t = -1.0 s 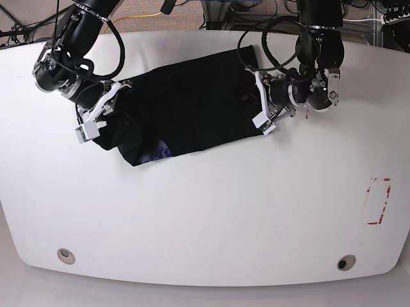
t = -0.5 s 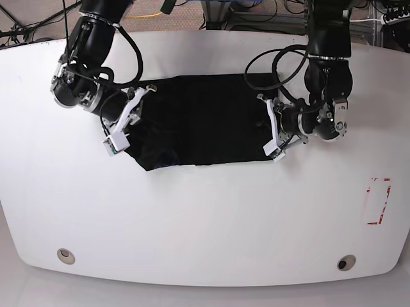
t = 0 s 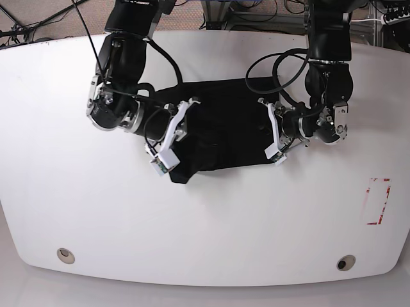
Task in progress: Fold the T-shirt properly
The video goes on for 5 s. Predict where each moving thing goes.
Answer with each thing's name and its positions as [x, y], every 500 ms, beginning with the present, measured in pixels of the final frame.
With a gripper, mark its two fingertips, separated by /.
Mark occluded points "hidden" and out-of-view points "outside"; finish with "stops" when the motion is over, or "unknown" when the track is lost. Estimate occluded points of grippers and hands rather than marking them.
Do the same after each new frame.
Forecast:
black T-shirt with colorful print: [219, 125] [228, 125] [231, 126] [233, 126] [233, 126] [233, 126] [233, 126] [244, 130] [261, 133] [277, 132] [274, 136]
robot's left gripper: [262, 132]/[258, 128] [262, 133]/[257, 129] [279, 140]/[274, 137] [366, 156]/[360, 154] [371, 140]/[366, 138] [274, 137]/[268, 132] [268, 124]/[263, 119] [284, 152]/[279, 148] [298, 181]/[293, 177] [309, 182]/[303, 178] [284, 160]/[268, 152]
robot's right gripper: [212, 147]/[210, 148] [248, 142]/[246, 143] [261, 136]/[243, 152] [262, 136]/[243, 158] [239, 136]/[220, 156] [210, 171]/[201, 178] [208, 168]/[200, 174] [193, 141]/[185, 147] [225, 121]/[216, 128] [257, 110]/[250, 118] [207, 137]/[199, 144]

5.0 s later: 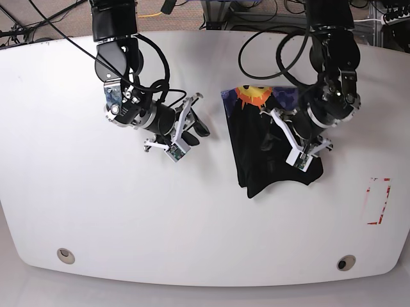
black T-shirt with colorful print: [274, 136] [275, 136] [310, 143] [379, 126] [394, 119] stops
robot's left gripper: [284, 160]/[268, 152] [281, 148]/[258, 147] [317, 145]/[297, 141] [397, 132]/[381, 126] outside/[396, 148] [344, 165]/[322, 160] [321, 93]/[296, 87] [309, 12]/[287, 6] outside [294, 3]/[277, 1] [293, 7]/[276, 6]
robot's right gripper: [207, 137]/[199, 144] [178, 140]/[168, 145] [173, 141]/[164, 147] [171, 138]/[162, 145] [164, 138]/[154, 145] [123, 147]/[112, 151] [113, 81]/[103, 84] outside outside outside [149, 8]/[141, 7]

